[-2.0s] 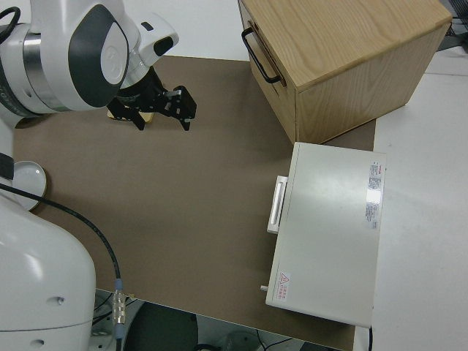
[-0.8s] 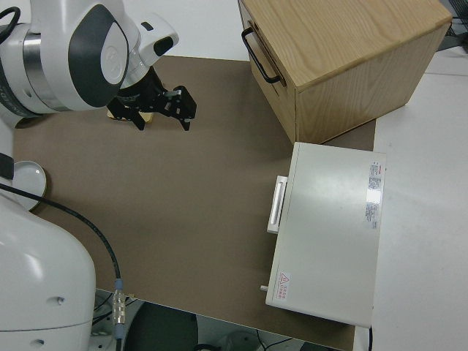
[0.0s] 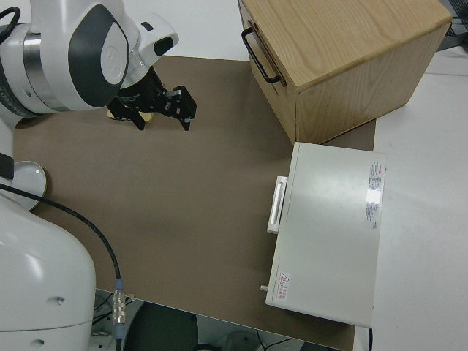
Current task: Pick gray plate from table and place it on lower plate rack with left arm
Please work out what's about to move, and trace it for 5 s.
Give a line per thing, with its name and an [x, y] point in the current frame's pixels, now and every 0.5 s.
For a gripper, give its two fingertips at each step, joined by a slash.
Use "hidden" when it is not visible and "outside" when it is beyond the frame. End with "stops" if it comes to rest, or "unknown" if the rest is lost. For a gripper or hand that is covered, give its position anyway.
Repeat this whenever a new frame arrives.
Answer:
gray plate: [21, 187] [21, 187] [21, 187] [21, 187] [21, 186] [22, 184] [22, 182] [16, 178] [9, 174] hidden hidden
left gripper: outside outside [15, 182]/[0, 192] [17, 183]/[1, 193] [17, 184]/[2, 193] [12, 184]/[2, 190] [8, 183]/[2, 187] [6, 183]/[2, 186] outside outside outside

